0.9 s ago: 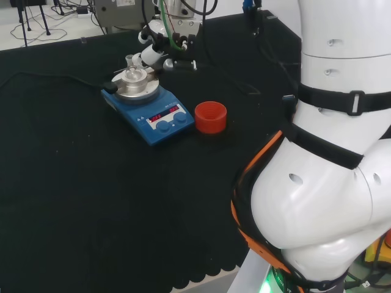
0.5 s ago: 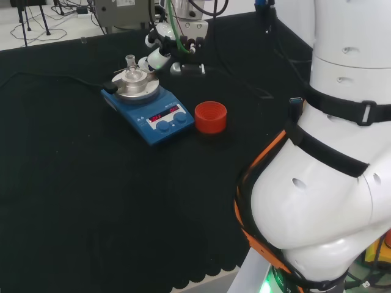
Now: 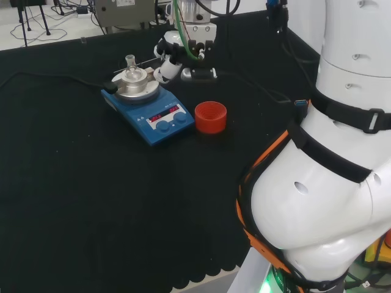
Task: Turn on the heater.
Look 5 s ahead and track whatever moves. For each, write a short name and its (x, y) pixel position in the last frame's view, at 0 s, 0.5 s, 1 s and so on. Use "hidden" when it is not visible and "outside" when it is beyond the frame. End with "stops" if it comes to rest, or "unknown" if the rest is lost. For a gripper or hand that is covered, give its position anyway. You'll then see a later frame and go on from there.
robot's hand: (159, 66) (178, 91) (183, 106) (181, 108) (180, 112) (179, 116) (179, 118) (179, 120) (180, 119) (180, 121) (180, 122)

